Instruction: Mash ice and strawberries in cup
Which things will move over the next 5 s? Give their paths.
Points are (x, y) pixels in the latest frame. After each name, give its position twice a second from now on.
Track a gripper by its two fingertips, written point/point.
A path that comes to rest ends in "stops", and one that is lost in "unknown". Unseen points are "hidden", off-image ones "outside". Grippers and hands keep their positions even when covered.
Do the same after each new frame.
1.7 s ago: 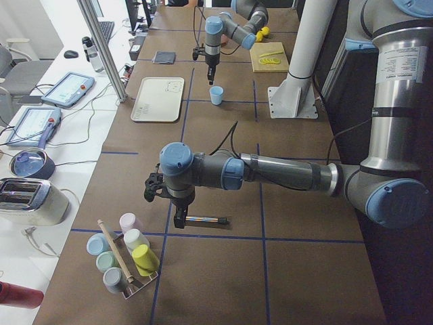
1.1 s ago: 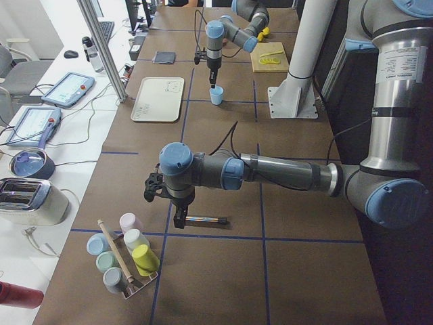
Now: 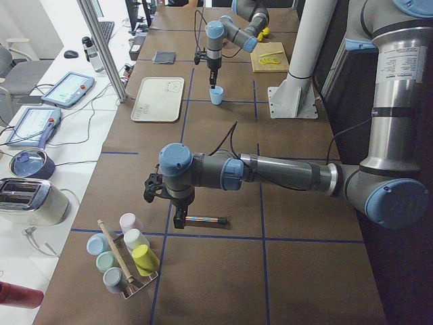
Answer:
robot's left gripper: (183, 225)/(187, 201) (182, 224)/(187, 200) (179, 212)/(186, 189) (187, 183)/(192, 164) (199, 180)/(201, 164) (202, 189)/(204, 173) (203, 190)/(205, 175) (205, 189)/(206, 174) (206, 190)/(207, 175) (206, 190)/(208, 177) (207, 187)/(208, 181)
robot's right gripper: (212, 90)/(213, 86) (211, 91)/(213, 83) (208, 87)/(210, 78) (196, 69)/(199, 61) (189, 27)/(189, 22) (195, 8)/(193, 3) (201, 8)/(199, 3) stops

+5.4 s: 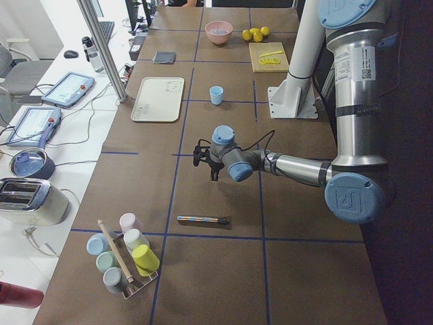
red strawberry: hidden hidden (203, 114) (210, 95) (215, 83) hidden hidden hidden hidden hidden hidden
robot's left gripper: (212, 180)/(213, 174) (206, 155)/(207, 149) (202, 110)/(201, 105) (209, 88)/(208, 84) (214, 87)/(213, 82) (215, 88)/(214, 84) (216, 89)/(214, 83) (216, 90)/(213, 80) (211, 98)/(209, 86) (200, 119)/(202, 106) (195, 159)/(201, 144)
robot's right gripper: (202, 8)/(200, 3) (205, 6)/(203, 1) (211, 3)/outside stops

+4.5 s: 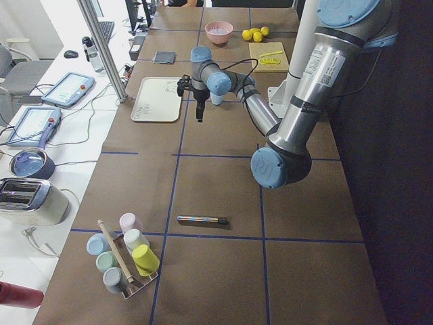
steel muddler with black tip: (202, 219) (202, 219) (202, 219) (202, 219) (202, 219) (202, 219) (202, 219) (202, 219) (201, 214) (197, 199) (193, 184)
robot's left gripper: (200, 121)/(202, 108) (195, 162)/(201, 146) (190, 191)/(195, 174) (189, 217)/(192, 199) (187, 228)/(190, 209) (186, 229)/(189, 210) (187, 232)/(189, 212) (188, 230)/(190, 210) (188, 228)/(191, 211) (189, 224)/(191, 216) (185, 204)/(186, 198)

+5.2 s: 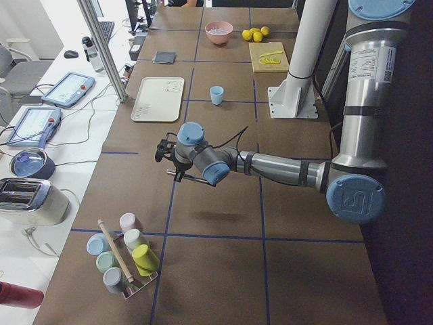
steel muddler with black tip: (191, 177) (185, 134) (180, 92) (189, 76) (197, 65) (200, 65) (203, 67) (205, 71) (206, 74) (207, 77) (208, 79)
robot's left gripper: (178, 181)/(180, 175) (160, 128)/(164, 124) (168, 88)/(172, 84) (175, 65)/(178, 61) (193, 56)/(196, 52) (196, 57)/(199, 53) (194, 62)/(197, 58) (197, 65)/(200, 62) (199, 68)/(202, 64) (199, 73)/(201, 69) (201, 76)/(203, 72)

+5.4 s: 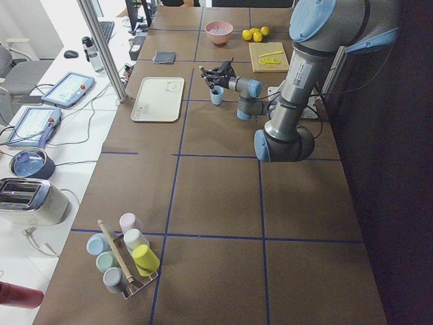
steel muddler with black tip: (209, 81) (208, 71) (207, 60) (200, 83) (190, 118) (195, 149) (204, 178) (205, 194) (205, 210) (206, 219) (207, 220)
robot's left gripper: (201, 76)/(204, 72) (200, 66)/(203, 63) (202, 50)/(205, 46) (184, 70)/(188, 65) (173, 112)/(175, 107) (183, 152)/(183, 146) (192, 181)/(192, 175) (195, 206)/(196, 200) (194, 219)/(195, 213) (192, 222)/(193, 216) (190, 227)/(194, 209)

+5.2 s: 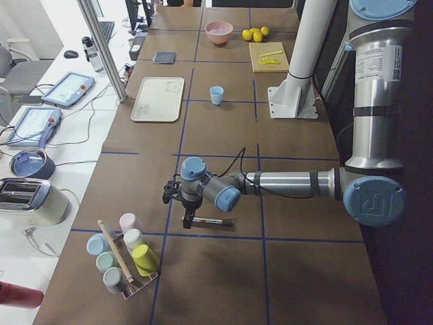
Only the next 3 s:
robot's left gripper: (189, 227)/(194, 208) (180, 225)/(188, 205) (183, 235)/(189, 210) (186, 240)/(191, 215) (187, 242)/(192, 217) stops

